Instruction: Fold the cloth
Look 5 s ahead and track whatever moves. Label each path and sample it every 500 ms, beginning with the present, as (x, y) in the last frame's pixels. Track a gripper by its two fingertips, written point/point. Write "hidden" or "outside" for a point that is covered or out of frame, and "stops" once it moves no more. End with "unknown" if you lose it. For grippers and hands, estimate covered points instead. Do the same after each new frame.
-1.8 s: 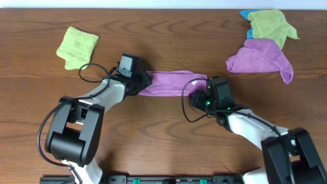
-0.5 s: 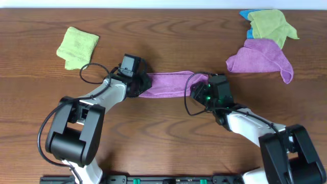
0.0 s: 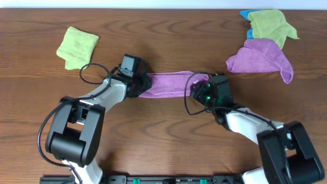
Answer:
purple cloth: (173, 85) (173, 84) (172, 83) (171, 82) (168, 82) (162, 83) (157, 83) (151, 85) (150, 85) (146, 86) (142, 87)
robot's left gripper: (145, 87)/(150, 84) (146, 88)/(149, 86) (147, 89)/(147, 89) (147, 89)/(147, 89) (147, 88)/(148, 88) (146, 88)/(146, 87) (143, 84)/(143, 84) (135, 80)/(135, 80) (132, 85)/(139, 81) (117, 84)/(128, 78) (111, 84)/(122, 78)
robot's right gripper: (192, 86)/(202, 94) (194, 85)/(201, 90) (196, 81)/(196, 81) (194, 75)/(194, 75) (183, 78)/(183, 78) (173, 80)/(173, 80) (167, 79)/(167, 79) (162, 81)/(162, 81) (162, 81)/(162, 81) (157, 81)/(157, 81) (146, 83)/(146, 83)

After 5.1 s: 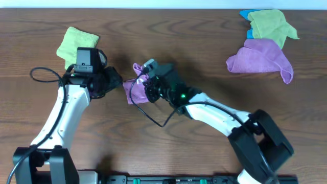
robot's left gripper: (110, 84)/(121, 78) (99, 83)/(109, 76) (99, 84)/(109, 77) (99, 84)/(109, 77) (98, 84)/(108, 77) (96, 84)/(106, 76) (94, 87)/(111, 73) (102, 96)/(117, 79) (114, 110)/(125, 93) (118, 112)/(127, 95) (122, 110)/(132, 93)
robot's right gripper: (143, 83)/(143, 83) (135, 90)/(135, 90) (133, 95)/(133, 95) (127, 104)/(133, 97) (121, 109)/(129, 100) (120, 110)/(130, 98) (133, 101)/(150, 85) (180, 89)/(202, 79) (203, 121)/(227, 113) (206, 125)/(230, 118) (207, 124)/(231, 117)

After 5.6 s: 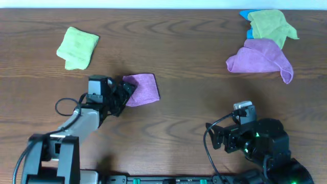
purple cloth: (138, 90) (139, 81) (140, 73) (115, 50) (88, 29) (80, 26) (77, 27) (76, 32) (78, 39) (77, 43) (77, 45)
robot's left gripper: (126, 103)/(136, 87) (132, 95)/(133, 95) (135, 77)/(136, 76) (108, 43)/(108, 43) (82, 30)/(83, 30) (80, 31)/(80, 31) (75, 24)/(75, 23) (75, 31)/(75, 30) (76, 42)/(76, 42) (76, 52)/(76, 51) (71, 64)/(77, 48)

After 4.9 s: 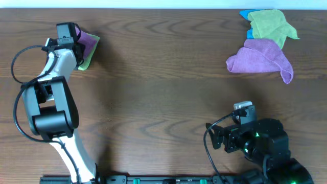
robot's left gripper: (71, 62)/(76, 49) (68, 64)/(77, 45) (64, 69)/(75, 49) (69, 62)/(85, 44) (88, 58)/(102, 41) (106, 54)/(125, 45) (92, 53)/(119, 51) (81, 98)/(109, 97) (83, 125)/(109, 126) (76, 134)/(102, 133) (76, 135)/(102, 132)

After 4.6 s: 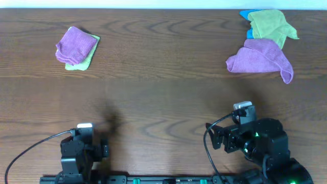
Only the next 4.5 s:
robot's right gripper: (207, 125)/(231, 118) (207, 125)/(231, 118) (207, 125)/(231, 118) (208, 124)/(233, 118) (220, 122)/(246, 119) (226, 123)/(253, 121) stops

